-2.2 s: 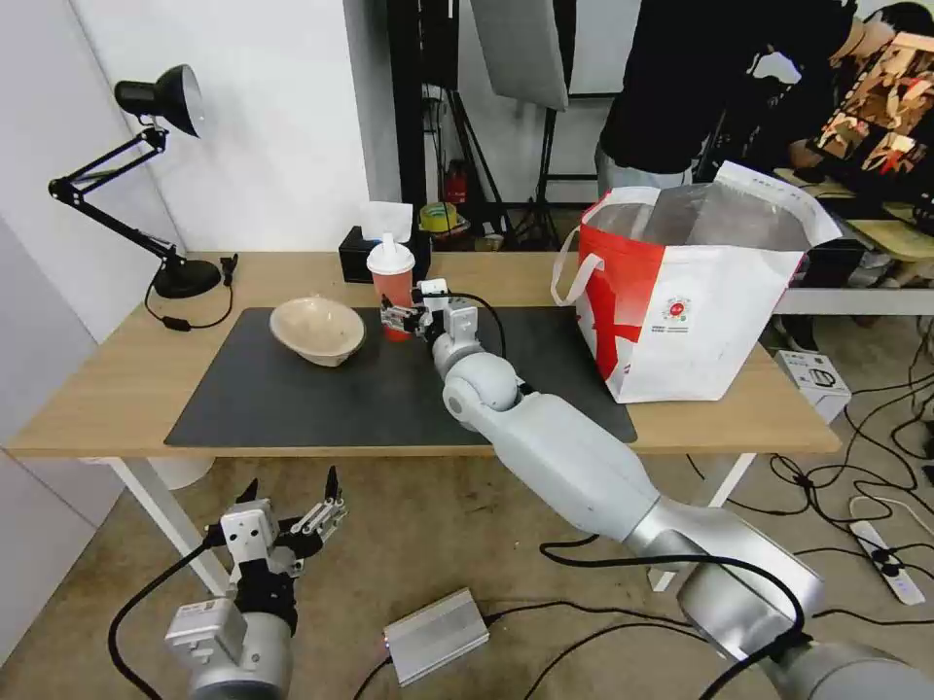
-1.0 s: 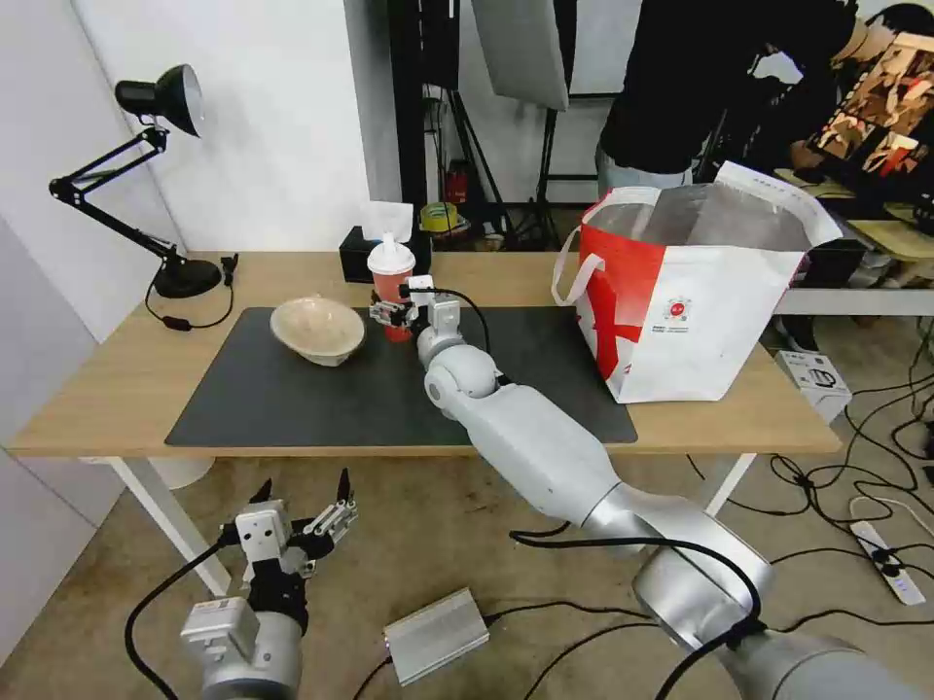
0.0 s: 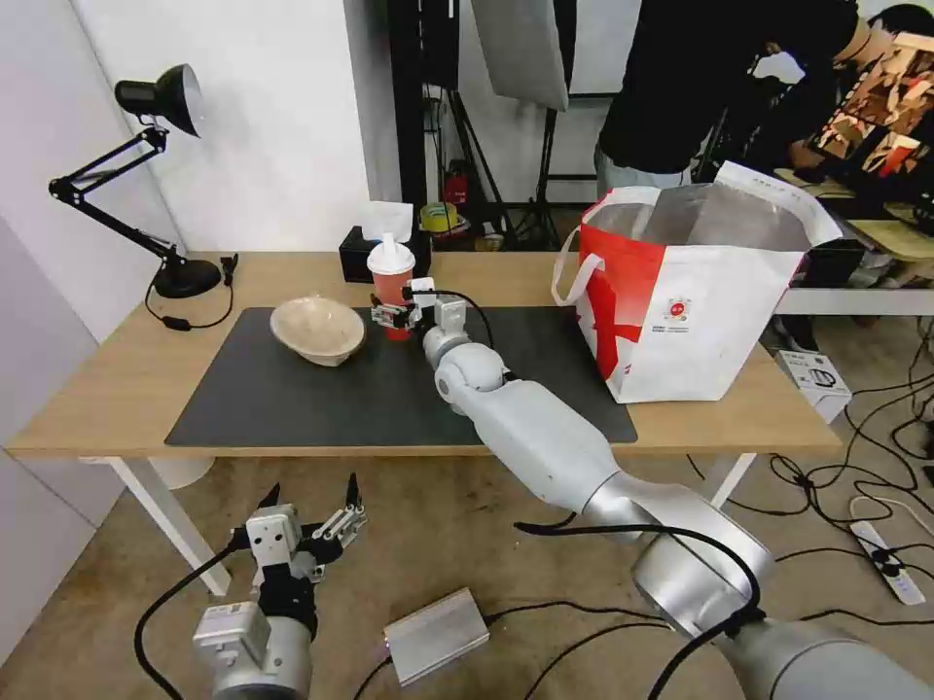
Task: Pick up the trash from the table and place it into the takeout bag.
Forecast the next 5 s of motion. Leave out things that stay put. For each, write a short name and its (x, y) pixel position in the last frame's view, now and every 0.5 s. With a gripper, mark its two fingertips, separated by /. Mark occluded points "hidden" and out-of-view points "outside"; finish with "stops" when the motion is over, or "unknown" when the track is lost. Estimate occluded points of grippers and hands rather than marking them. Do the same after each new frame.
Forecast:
red cup with white lid and straw: (393, 289) (393, 289) (393, 289) (393, 289) (393, 289) (393, 289) (393, 289) (395, 287) (388, 292) (388, 276) (390, 233)
robot's left gripper: (276, 491)/(355, 477) (284, 493)/(362, 480) (286, 495)/(364, 482) (286, 500)/(365, 488) (280, 504)/(360, 491) (281, 499)/(362, 486) (287, 491)/(367, 480) (298, 493)/(376, 482) (305, 493)/(382, 483) (299, 493)/(377, 482) (284, 491)/(363, 477)
robot's right gripper: (422, 288)/(373, 296) (422, 288)/(375, 297) (421, 290)/(375, 300) (421, 288)/(375, 299) (420, 284)/(375, 297) (416, 279)/(372, 295) (424, 277)/(380, 292) (412, 289)/(384, 299) (394, 304)/(388, 306) (387, 301)/(387, 301) (389, 236)/(389, 236)

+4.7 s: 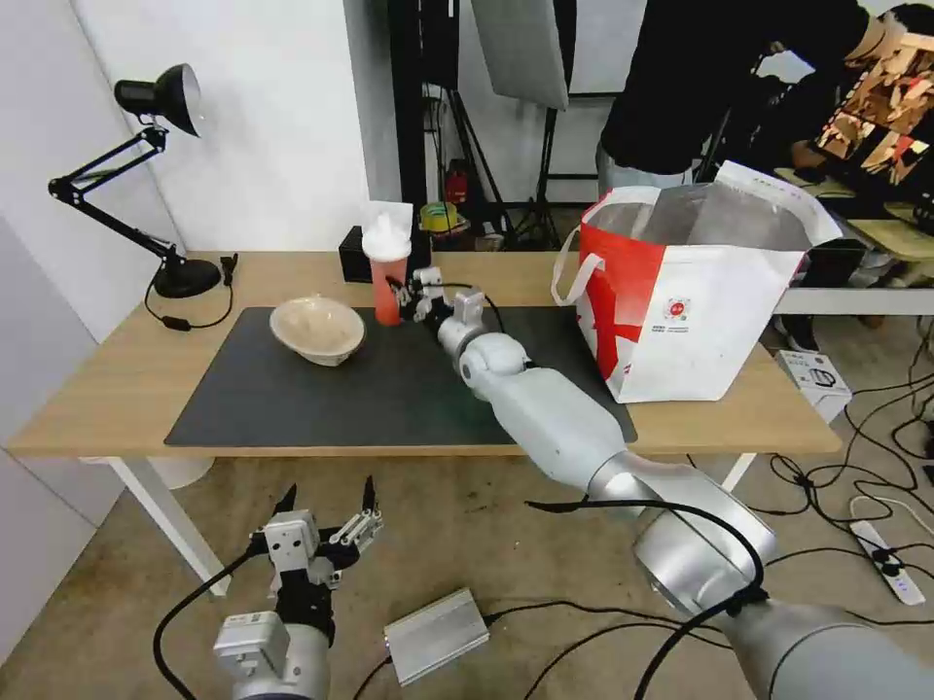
red cup with white lid and straw: (388, 270) (399, 214) (442, 179) (498, 145) (560, 118) (622, 91) (679, 74) (715, 88) (721, 126) (707, 164) (693, 201)
robot's left gripper: (292, 492)/(371, 480) (283, 492)/(363, 476) (279, 485)/(358, 469) (286, 486)/(365, 470) (285, 485)/(365, 470) (286, 485)/(367, 471) (282, 484)/(364, 470) (279, 483)/(361, 469) stops
robot's right gripper: (390, 276)/(389, 276) (400, 220)/(400, 220) (442, 192)/(442, 192) (500, 160)/(500, 160) (558, 139)/(557, 139) (613, 108)/(613, 108) (675, 91)/(674, 91) (709, 106)/(708, 106) (713, 156)/(713, 155) (704, 194)/(703, 194) (690, 206)/(689, 206)

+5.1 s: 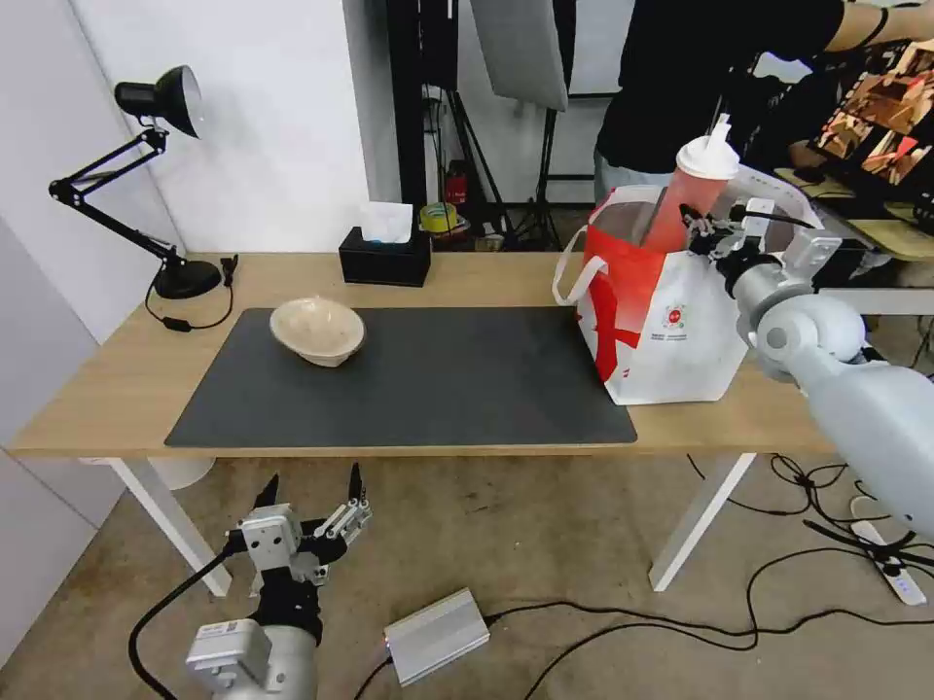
robot's left gripper: (274, 482)/(357, 467) (264, 480)/(348, 463) (264, 481)/(349, 464) (261, 480)/(346, 464) (256, 477)/(341, 460) (251, 480)/(336, 460) stops
robot's right gripper: (688, 207)/(680, 206) (703, 203)/(666, 200) (728, 195)/(669, 194) (746, 174)/(680, 175) (744, 200)/(670, 202) (742, 255)/(662, 254) (732, 314)/(650, 313) (702, 381)/(623, 380) (670, 432)/(592, 432) (656, 454)/(579, 451) (657, 457)/(580, 453)

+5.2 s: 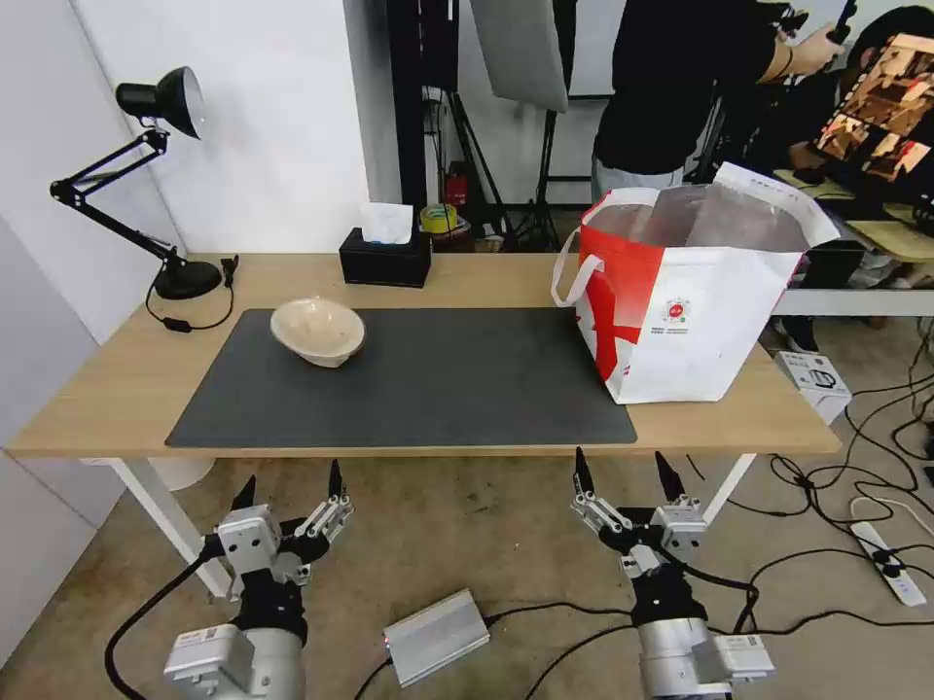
robot's left gripper: (251, 484)/(337, 464) (251, 480)/(335, 459) (263, 464)/(332, 432) (288, 437)/(322, 386) (284, 406)/(305, 348) (292, 389)/(308, 328) (300, 375)/(317, 316) (306, 364)/(325, 307) (294, 359)/(314, 302) (285, 366)/(308, 310) (295, 358)/(316, 304)

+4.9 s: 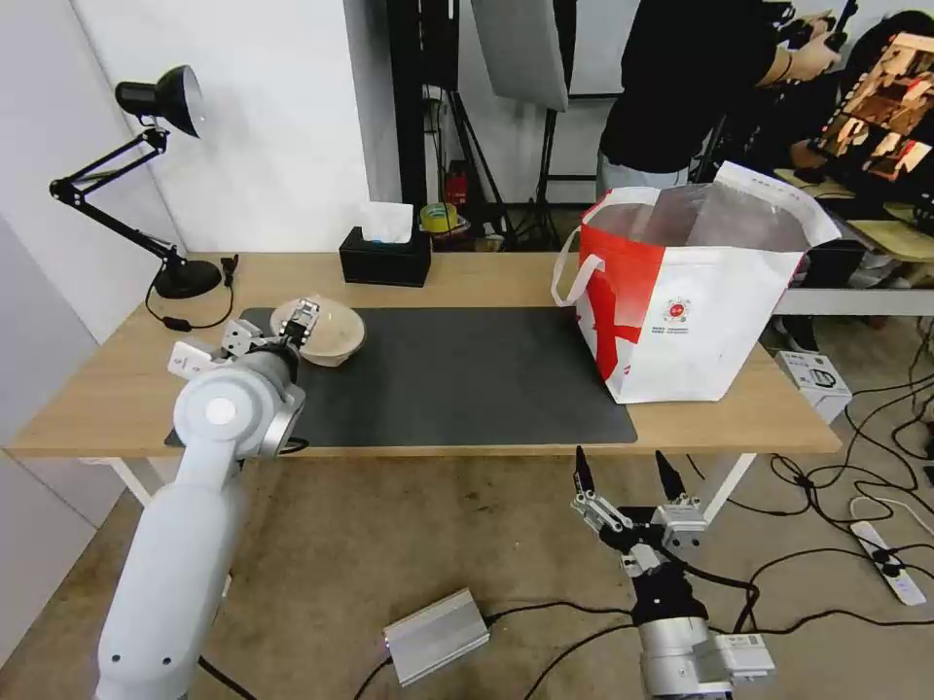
robot's left gripper: (294, 359)/(315, 304) (293, 361)/(314, 307) (287, 363)/(309, 309) (292, 365)/(315, 312) (299, 368)/(321, 316) (305, 369)/(327, 318) (311, 365)/(334, 314) (309, 370)/(332, 320) (313, 368)/(336, 319) (322, 362)/(344, 314) (325, 359)/(344, 318)

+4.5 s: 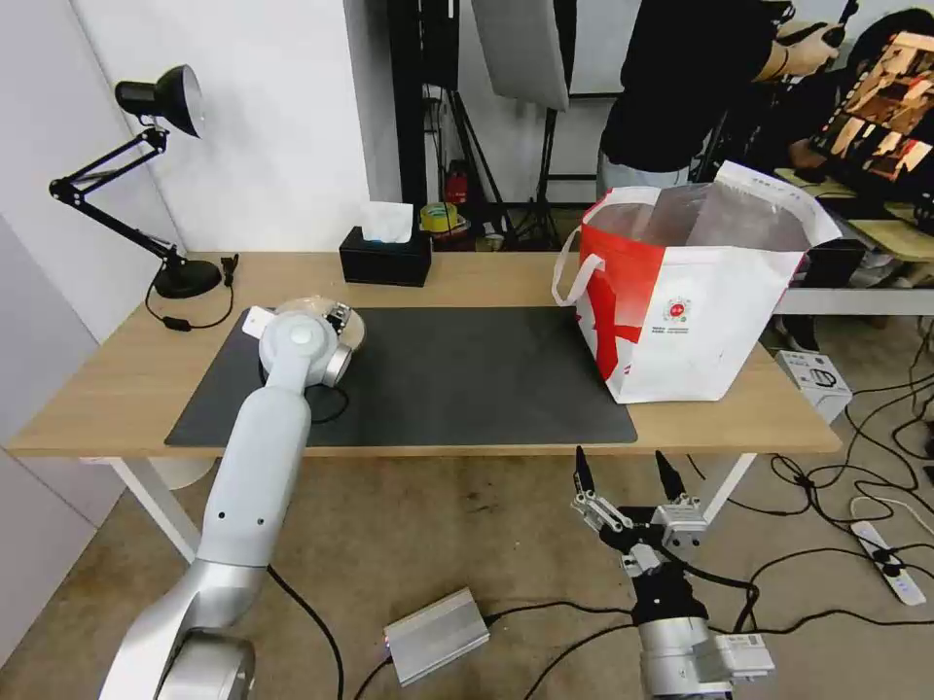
beige paper bowl: (318, 330) (322, 326) (333, 324) (355, 320) (373, 298) (398, 263) (444, 213) (502, 170) (565, 152) (621, 148) (624, 157)
robot's left gripper: (322, 362)/(344, 314) (325, 359)/(344, 318) (333, 344)/(338, 333) (335, 343)/(335, 343) (358, 310)/(358, 310) (371, 291)/(371, 291) (407, 245)/(407, 245) (473, 190)/(473, 190) (524, 180)/(524, 180) (581, 171)/(581, 171) (589, 178)/(589, 178)

